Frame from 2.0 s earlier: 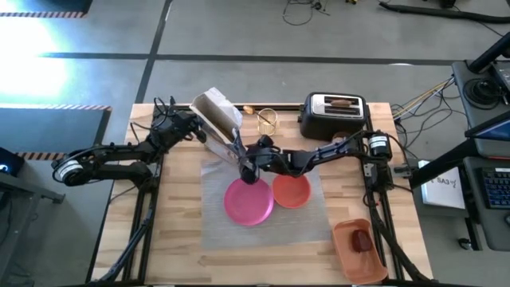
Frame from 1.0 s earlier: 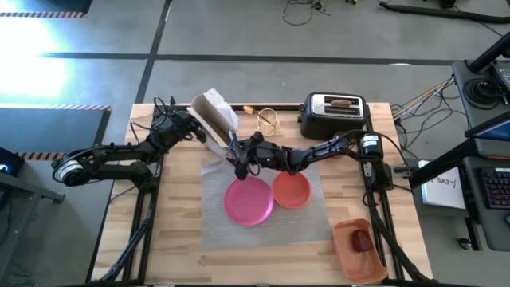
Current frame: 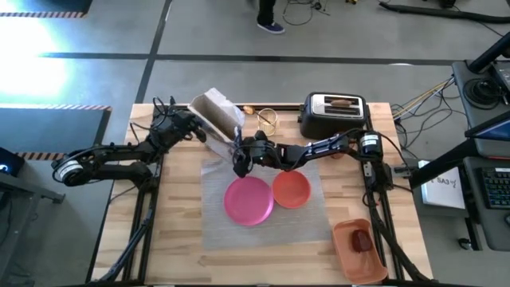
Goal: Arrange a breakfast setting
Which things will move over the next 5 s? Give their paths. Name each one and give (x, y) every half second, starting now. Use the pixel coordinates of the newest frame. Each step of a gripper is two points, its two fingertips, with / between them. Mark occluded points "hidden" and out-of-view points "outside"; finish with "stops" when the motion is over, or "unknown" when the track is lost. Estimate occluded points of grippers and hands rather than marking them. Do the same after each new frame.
blue and white cereal box: (218, 127) (214, 124) (211, 117) (225, 108) (247, 120) (268, 146) (275, 171) (293, 209) (307, 233) (313, 235) (305, 226)
robot's right gripper: (232, 152)/(238, 143) (232, 149)/(235, 143) (232, 144)/(234, 139) (247, 123)/(250, 118) (260, 139)/(263, 134) (275, 164)/(280, 160) (285, 195)/(290, 192) (305, 236)/(311, 233) (317, 251)/(323, 248) (318, 251)/(325, 249) (308, 235)/(315, 234)

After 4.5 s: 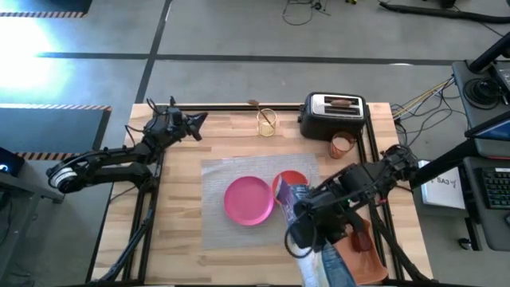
blue and white cereal box: (313, 235) (305, 226) (303, 223) (302, 221) (300, 214) (302, 217) (298, 209) (297, 207) (297, 207) (296, 205) (296, 201)
robot's right gripper: (318, 251)/(325, 249) (308, 235)/(315, 234) (303, 226)/(310, 226) (302, 222)/(309, 222) (298, 213)/(305, 214) (299, 214)/(306, 215) (295, 209)/(302, 210) (294, 204)/(301, 205) (295, 206)/(302, 206) (295, 203)/(301, 204) (295, 199)/(302, 200)

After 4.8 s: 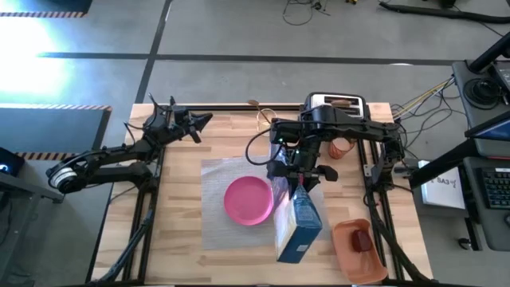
blue and white cereal box: (294, 200) (299, 202) (302, 205) (302, 207) (303, 209) (305, 210) (306, 212) (306, 209) (304, 206) (302, 199) (307, 202)
robot's right gripper: (294, 200)/(300, 201) (298, 201)/(305, 202) (301, 204)/(308, 205) (301, 205)/(308, 206) (301, 205)/(308, 206) (301, 205)/(308, 206) (303, 208)/(311, 209) (303, 207)/(310, 207) (303, 204)/(310, 204) (303, 201)/(309, 202) (309, 206)/(315, 206)

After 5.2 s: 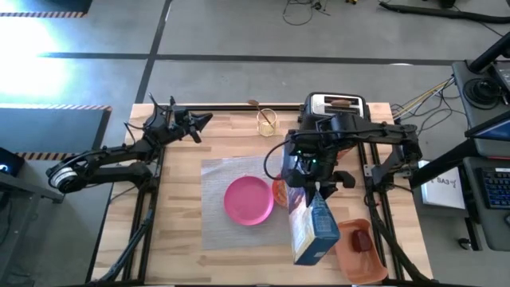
blue and white cereal box: (308, 203) (308, 202) (308, 201) (296, 171) (284, 140) (266, 119) (241, 111) (233, 106) (228, 112) (220, 111) (212, 111)
robot's left gripper: (212, 115)/(212, 115) (212, 115)/(212, 115) (212, 115)/(212, 115) (213, 113)/(213, 113) (214, 123)/(214, 123) (215, 124)/(215, 124) (214, 133)/(214, 133) (203, 156)/(203, 156) (212, 152)/(212, 152) (208, 143)/(208, 143) (203, 137)/(203, 137)
robot's right gripper: (310, 207)/(316, 207) (312, 209)/(318, 209) (314, 214)/(319, 212) (311, 209)/(314, 205) (293, 168)/(297, 164) (286, 146)/(291, 144) (261, 143)/(266, 139) (255, 139)/(259, 135) (254, 143)/(257, 139) (246, 137)/(249, 132) (229, 135)/(232, 131)

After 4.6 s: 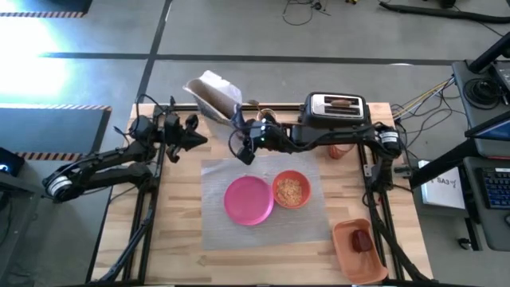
blue and white cereal box: (218, 111) (211, 112) (203, 112) (203, 108) (207, 102) (208, 103) (208, 104) (210, 106) stops
robot's left gripper: (207, 140)/(207, 140) (200, 137)/(200, 137) (194, 138)/(194, 138) (196, 136)/(195, 139) (194, 141)/(189, 152) (197, 145)/(190, 155) (196, 149)/(188, 159) (207, 133)/(204, 143) (212, 131)/(210, 140) (215, 143)/(217, 147) (215, 137)/(218, 140)
robot's right gripper: (240, 135)/(243, 131) (227, 134)/(230, 130) (222, 132)/(225, 128) (222, 128)/(225, 123) (225, 124)/(229, 118) (225, 126)/(231, 118) (224, 129)/(231, 118) (234, 135)/(240, 122) (243, 125)/(249, 111) (267, 127)/(269, 112) (289, 126)/(291, 110)

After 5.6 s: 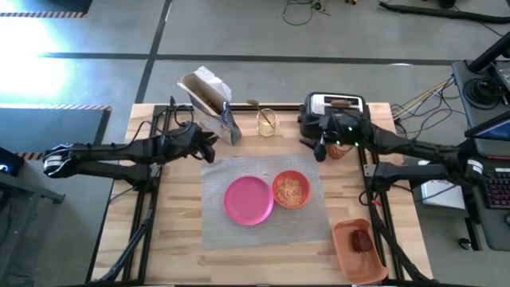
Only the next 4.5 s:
robot's left gripper: (215, 134)/(218, 137) (220, 133)/(224, 136) (228, 139)/(231, 141) (233, 141)/(235, 143) (233, 141)/(235, 143) (232, 138)/(234, 141) (232, 139)/(235, 141) (232, 142)/(235, 144) (231, 141)/(243, 145) (233, 135)/(251, 142)
robot's right gripper: (299, 140)/(303, 126) (303, 146)/(307, 134) (304, 139)/(310, 128) (314, 121)/(327, 116) (314, 122)/(327, 115) (303, 139)/(311, 128) (301, 147)/(306, 136) stops

